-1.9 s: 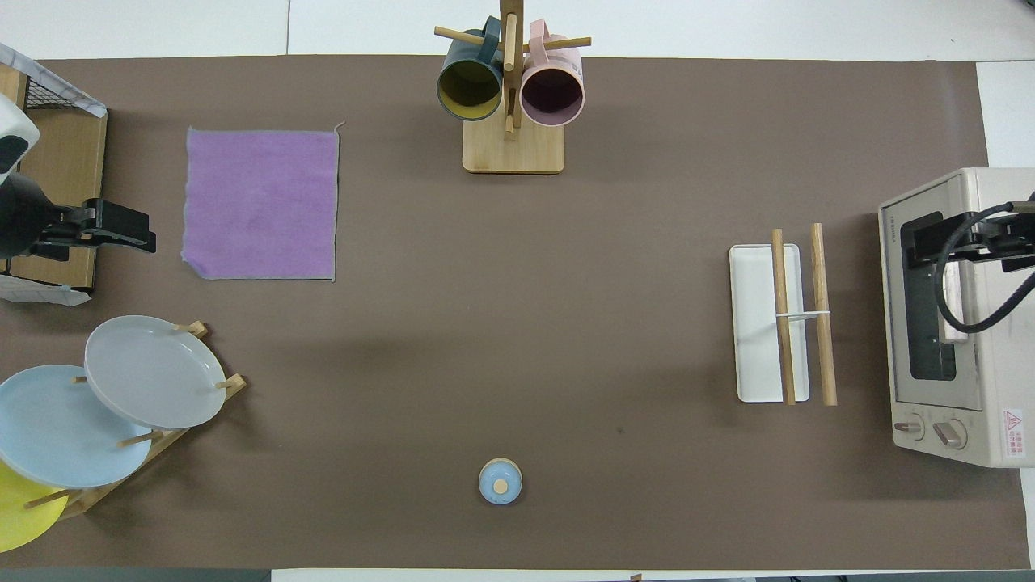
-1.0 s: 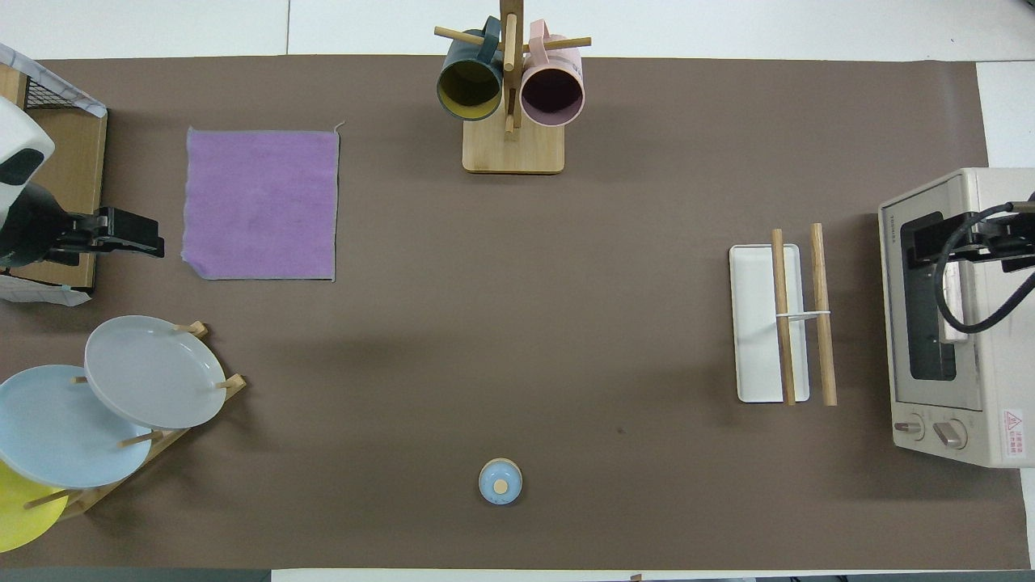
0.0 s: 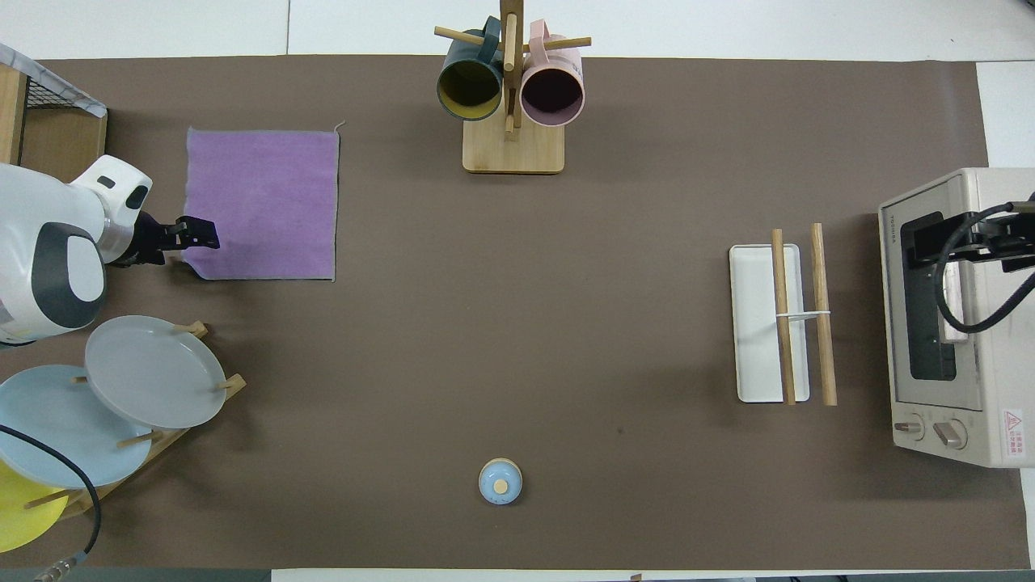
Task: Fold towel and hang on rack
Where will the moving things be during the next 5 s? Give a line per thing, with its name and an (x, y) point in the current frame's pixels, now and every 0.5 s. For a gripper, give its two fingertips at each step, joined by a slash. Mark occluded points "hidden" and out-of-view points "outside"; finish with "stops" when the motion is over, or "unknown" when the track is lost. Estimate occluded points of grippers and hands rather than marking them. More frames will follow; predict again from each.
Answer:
purple and gray towel: (262, 204) (262, 204) (262, 204) (262, 204) (269, 207) (301, 217) (314, 220) stops
robot's left gripper: (211, 240)/(160, 255) (204, 245)/(167, 257) (195, 254)/(177, 260) (186, 258)/(185, 258) (191, 245)/(189, 245) (339, 277)/(338, 277) (336, 274)/(335, 273) (342, 256)/(302, 249) (309, 244)/(254, 248) (316, 258)/(272, 269) (316, 260)/(282, 269)
robot's right gripper: (1007, 260)/(918, 258) (1007, 260)/(918, 258) (1007, 260)/(918, 258) (981, 263)/(894, 263) (838, 263)/(768, 227) (760, 267)/(709, 207) (716, 270)/(678, 198) (681, 270)/(652, 190) (627, 288)/(600, 207) (565, 305)/(544, 223) (546, 302)/(532, 219)

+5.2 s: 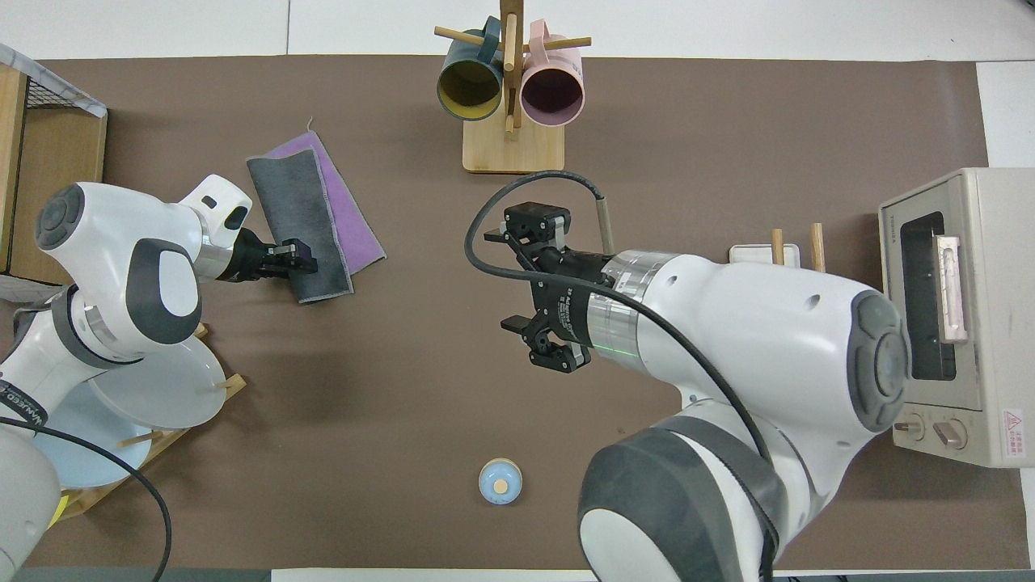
purple and gray towel: (314, 218) (314, 218) (314, 220) (305, 256) (341, 267) (375, 289) (394, 289) stops
robot's left gripper: (312, 262)/(289, 269) (300, 266)/(299, 266) (293, 248)/(292, 248) (291, 242)/(290, 242) (326, 251)/(325, 252) (378, 274)/(377, 276) (389, 270)/(388, 272) stops
robot's right gripper: (510, 318)/(494, 238) (504, 322)/(489, 243) (506, 327)/(490, 247) (497, 320)/(491, 238) (457, 297)/(474, 216) (413, 291)/(432, 211) (409, 293)/(427, 215) (409, 339)/(417, 261) (424, 360)/(424, 283) (428, 330)/(433, 253) (415, 330)/(420, 255)

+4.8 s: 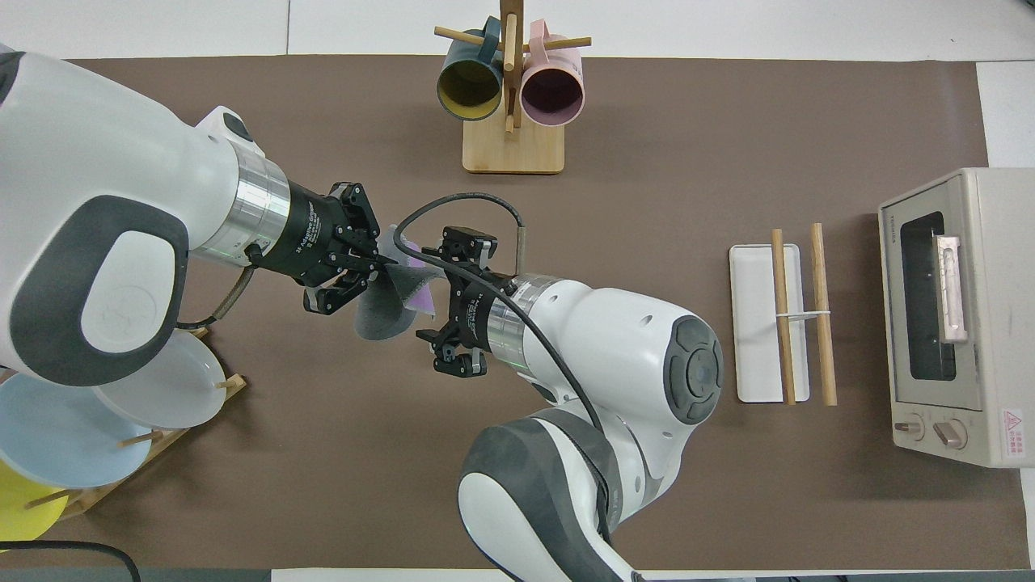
purple and gray towel: (393, 285) (393, 285) (391, 286) (409, 289) (536, 323) (680, 332) (741, 329) (799, 321) (825, 317) stops
robot's left gripper: (388, 264)/(387, 266) (388, 264)/(388, 266) (388, 264)/(388, 266) (393, 243)/(381, 290) (350, 214)/(317, 287) (244, 210)/(184, 256) (201, 213)/(123, 226) (179, 248)/(93, 249) (163, 250)/(74, 253) stops
robot's right gripper: (425, 329)/(430, 254) (407, 314)/(412, 255) (407, 272)/(407, 269) (406, 272)/(407, 270) (500, 305)/(499, 303) (691, 317)/(690, 316) (770, 318)/(768, 317) (858, 303)/(856, 303) (929, 311)/(927, 311) (912, 317)/(910, 317) (931, 326)/(911, 327)

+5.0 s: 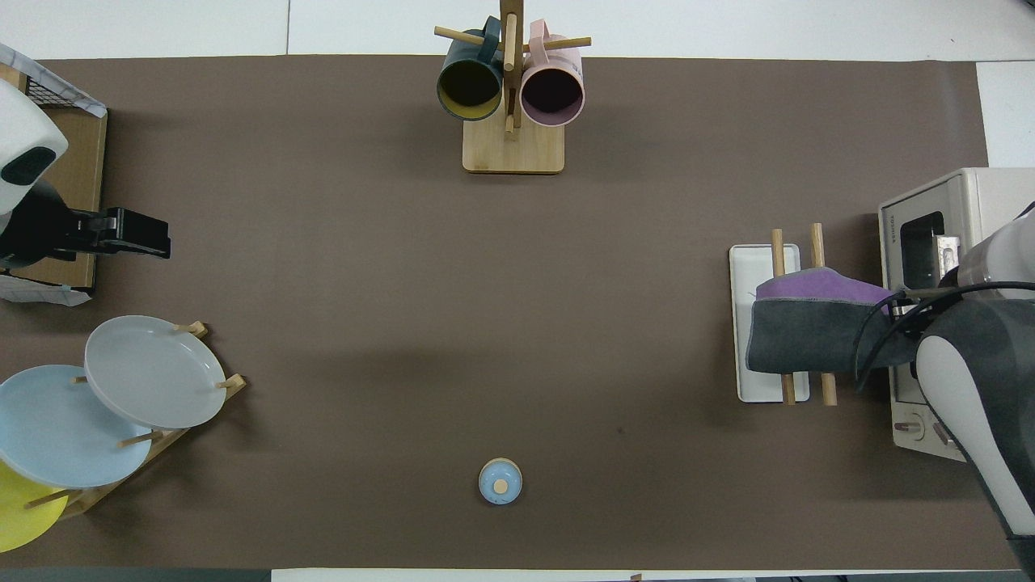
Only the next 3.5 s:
purple and gray towel: (820, 322) (798, 323) stops
robot's right gripper: (930, 326)/(912, 327) (952, 325)/(898, 327) (972, 304)/(888, 306) (998, 287)/(906, 289) (994, 270)/(903, 271) stops

